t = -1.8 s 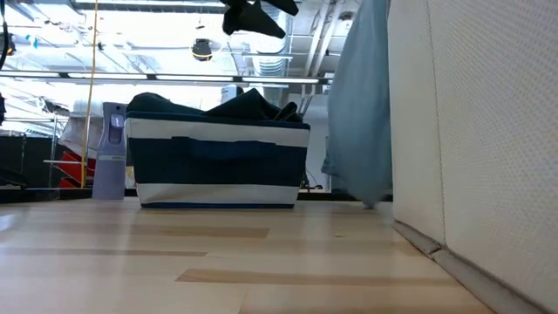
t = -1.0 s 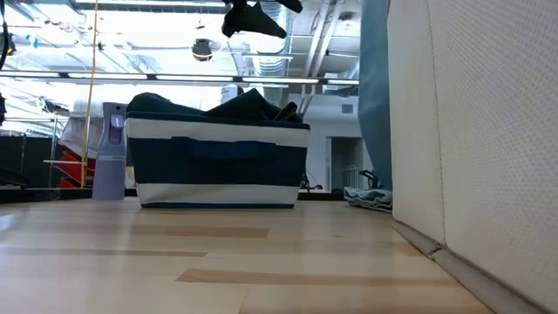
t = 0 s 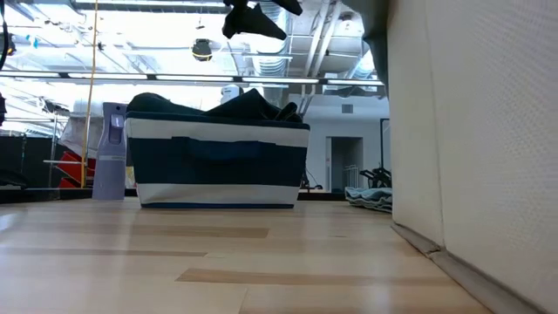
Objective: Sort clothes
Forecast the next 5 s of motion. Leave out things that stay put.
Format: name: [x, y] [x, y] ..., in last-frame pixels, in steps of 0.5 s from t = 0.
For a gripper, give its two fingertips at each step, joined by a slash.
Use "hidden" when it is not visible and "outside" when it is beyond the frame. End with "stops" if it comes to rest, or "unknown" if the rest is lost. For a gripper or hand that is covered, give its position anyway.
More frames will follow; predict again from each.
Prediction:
light blue jeans: [405, 112] [405, 112] [405, 112] [411, 113] [422, 118] [427, 122] stops
cream fabric bin: [480, 148] [478, 148] [478, 148] [482, 148] [492, 144] [498, 142] stops
robot's left gripper: [283, 36]/[297, 14] [287, 31]/[300, 4] [289, 23]/outside [270, 2]/outside [255, 7]/outside [252, 12]/outside [250, 14]/outside [246, 20]/outside [215, 6]/outside outside outside
robot's right gripper: outside outside outside outside outside outside outside outside [386, 29]/[408, 41] [368, 98]/[397, 100] [366, 107]/[390, 108]

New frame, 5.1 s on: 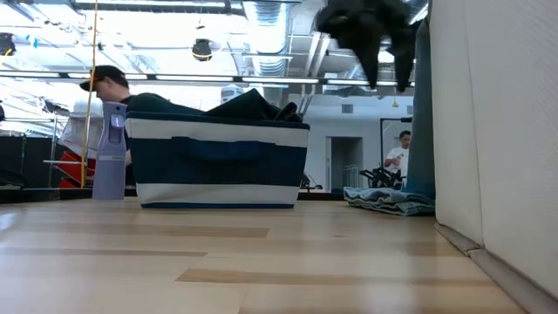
light blue jeans: [427, 122] [427, 122] [427, 122] [427, 122] [427, 124] [427, 136] [420, 135] [400, 124] [372, 112] [363, 88] [344, 91]
cream fabric bin: [497, 144] [497, 144] [497, 144] [497, 144] [497, 144] [497, 144] [496, 145] [493, 146] [479, 154] [451, 157] [459, 157]
robot's right gripper: [368, 92]/[393, 95] [410, 90]/[434, 94] [420, 127]/[439, 125] [389, 105]/[413, 113] [414, 108]/[439, 112] [429, 138]/[449, 136] [446, 142]/[447, 142] [399, 78]/[399, 78] [381, 6]/[381, 6] outside outside

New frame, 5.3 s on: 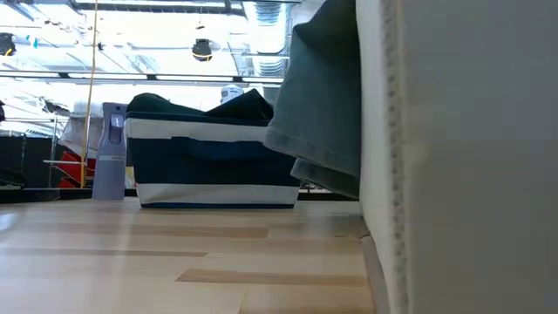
light blue jeans: [336, 96] [336, 96] [336, 96] [336, 96] [337, 97] [343, 103] [355, 115] [353, 113] [342, 72] hidden hidden
robot's left gripper: outside outside [262, 14]/outside [269, 15]/outside outside outside outside outside outside outside outside
robot's right gripper: outside outside outside outside outside/[343, 8] [345, 16]/[345, 44] [359, 35]/[358, 57] [368, 43]/[368, 44] outside outside outside

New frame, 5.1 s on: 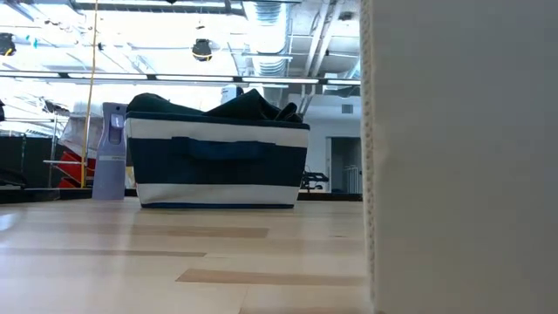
robot's left gripper: outside [227, 1]/outside outside outside outside outside outside outside outside [174, 58]/[174, 58] [167, 91]/[167, 91]
robot's right gripper: outside outside outside outside outside outside outside outside outside outside [412, 59]/[412, 59]

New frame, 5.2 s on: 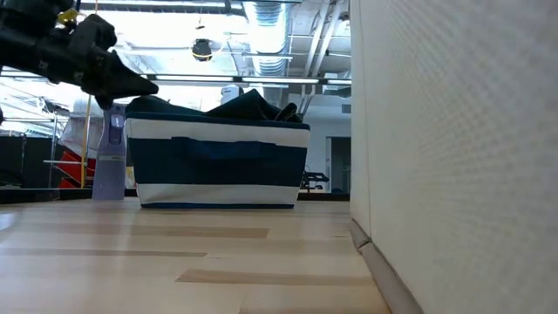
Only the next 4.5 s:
robot's left gripper: [161, 87]/[161, 87] [144, 78]/[144, 78] [153, 82]/[153, 82] [153, 92]/[153, 91] stops
robot's right gripper: [421, 64]/[421, 64] [434, 66]/[434, 66] [436, 68]/[435, 69] [439, 72]/[437, 75] stops

